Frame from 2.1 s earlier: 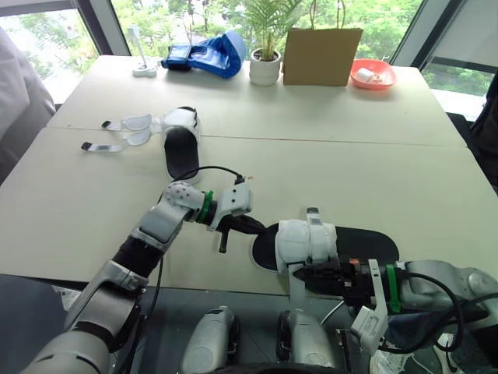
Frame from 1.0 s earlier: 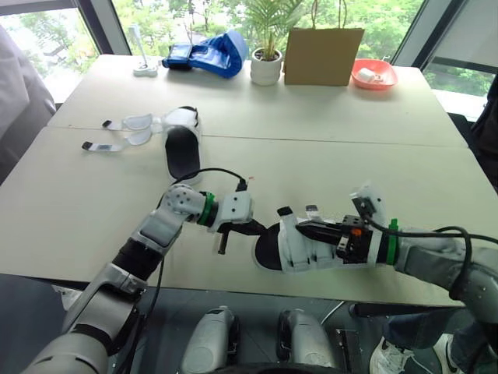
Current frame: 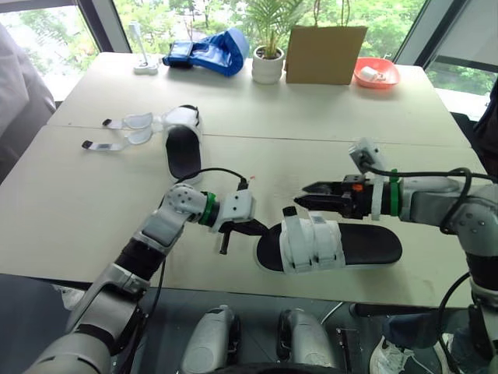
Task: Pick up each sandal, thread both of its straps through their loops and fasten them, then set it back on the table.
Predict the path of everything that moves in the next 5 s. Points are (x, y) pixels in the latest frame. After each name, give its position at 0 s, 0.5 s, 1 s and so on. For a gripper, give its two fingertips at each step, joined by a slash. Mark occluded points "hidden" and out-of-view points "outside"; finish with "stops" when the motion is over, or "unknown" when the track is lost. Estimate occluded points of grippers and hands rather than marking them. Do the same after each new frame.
white and black sandal: (329, 245) (327, 242) (325, 238) (325, 236) (325, 236) (323, 235) (326, 238) (333, 235) (349, 209) (365, 184) (382, 178)
white and black sandal: (183, 143) (182, 144) (182, 144) (181, 144) (181, 143) (179, 143) (180, 143) (179, 142) (173, 144) (167, 146) (173, 144)
left gripper: (270, 229)/(268, 233) (270, 229)/(268, 233) (271, 230)/(268, 234) (271, 230)/(269, 234) (272, 230)/(269, 234) (258, 222)/(258, 237) (253, 208)/(250, 236) (250, 193)/(246, 231) (252, 176)/(254, 211) (254, 159)/(261, 192) (229, 153)/(246, 178)
right gripper: (302, 189)/(293, 200) (297, 194)/(291, 204) (292, 200)/(288, 207) (296, 193)/(287, 205) (295, 203)/(290, 210) (323, 208)/(319, 224) (327, 213)/(315, 241) (326, 213)/(307, 246) (341, 186)/(323, 204) (356, 159)/(338, 162) (352, 150)/(321, 156)

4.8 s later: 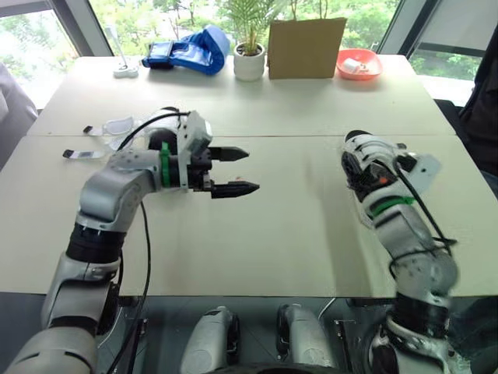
white and black sandal: (375, 176) (393, 182) (401, 186) (404, 187) (402, 187) (400, 186) (389, 181) (375, 175) (378, 177) (379, 178) (383, 179)
white and black sandal: (165, 147) (185, 140) (194, 139) (202, 137) (203, 137) (200, 137) (207, 145) (231, 182) (245, 223) (246, 235) (250, 237)
left gripper: (250, 154)/(260, 186) (198, 152)/(225, 165) (192, 132)/(208, 145) (196, 122)/(206, 134) (201, 119)/(209, 128) (198, 118)/(204, 125) (208, 135)/(212, 141) (233, 183)/(234, 188) (239, 221)/(238, 226) (241, 233)/(239, 243) (249, 228)/(256, 252)
right gripper: (372, 154)/(345, 152) (321, 144)/(286, 163) (299, 151)/(270, 178) (296, 153)/(269, 183) (303, 154)/(274, 182) (304, 156)/(275, 183) (306, 166)/(277, 194) (310, 187)/(285, 218) (312, 199)/(292, 235) (311, 196)/(293, 233) (307, 199)/(290, 237)

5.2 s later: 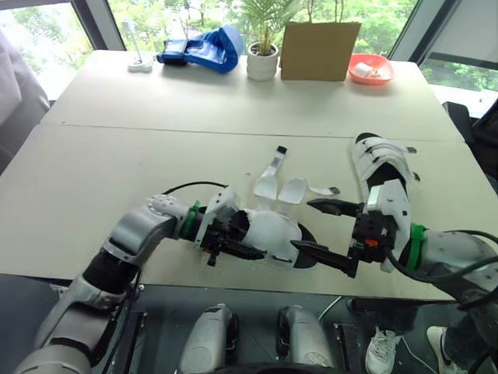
white and black sandal: (384, 179) (385, 180) (386, 180) (386, 181) (385, 180) (385, 181) (380, 181) stops
white and black sandal: (251, 237) (236, 217) (239, 225) (242, 232) (242, 235) (241, 235) (238, 235) stops
left gripper: (254, 228)/(266, 255) (256, 220)/(254, 226) (247, 218)/(247, 241) (237, 216)/(239, 256) (228, 219)/(228, 243) (228, 212)/(229, 216) (241, 185)/(240, 188) (254, 172)/(251, 175) (243, 156)/(239, 159) (254, 173)/(247, 179) (265, 163)/(252, 173)
right gripper: (306, 203)/(289, 242) (316, 211)/(304, 256) (316, 211)/(303, 254) (316, 211)/(302, 252) (321, 208)/(305, 245) (315, 214)/(303, 243) (296, 235)/(293, 245) (290, 239)/(289, 245) stops

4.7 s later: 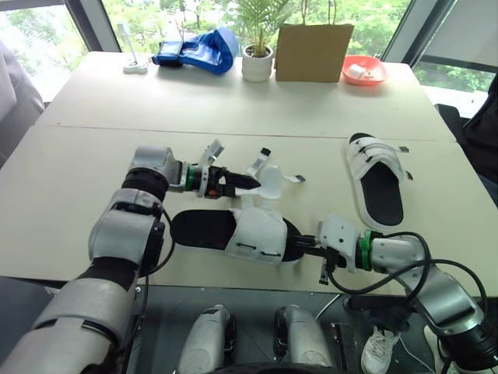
left gripper: (261, 184)/(252, 192) (268, 150)/(251, 161) (247, 157)/(239, 162) (261, 174)/(251, 185) (271, 163)/(259, 168) (267, 161)/(265, 166) (261, 195)/(261, 199) (255, 204)/(262, 183) (244, 163)/(253, 177) (265, 167)/(265, 188) (282, 184)/(278, 188)

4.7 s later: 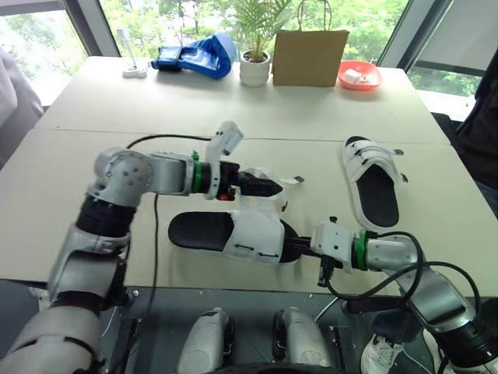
left gripper: (282, 187)/(279, 192) (281, 182)/(278, 186) (280, 178)/(276, 181) (253, 190)/(251, 193) (242, 205)/(239, 208) (244, 209)/(242, 212) (242, 213)/(239, 215) (247, 211)/(245, 213) (249, 209)/(247, 212) (247, 212)/(244, 215) (244, 218)/(241, 220)

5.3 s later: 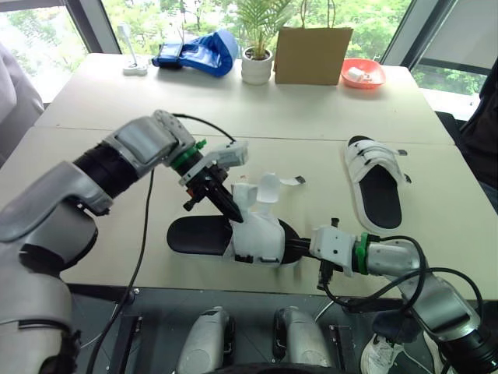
white and black sandal: (233, 239) (232, 239) (232, 239) (232, 239) (231, 239) (231, 238) (232, 238) (233, 238) (232, 238) (237, 229) (242, 220)
left gripper: (244, 221)/(240, 223) (249, 224)/(246, 226) (254, 228)/(251, 230) (249, 240)/(245, 252) (240, 255)/(236, 278) (232, 270)/(227, 304) (233, 270)/(232, 304) (237, 271)/(241, 302) (237, 299)/(235, 309) (254, 255)/(251, 259) (269, 198)/(267, 202)

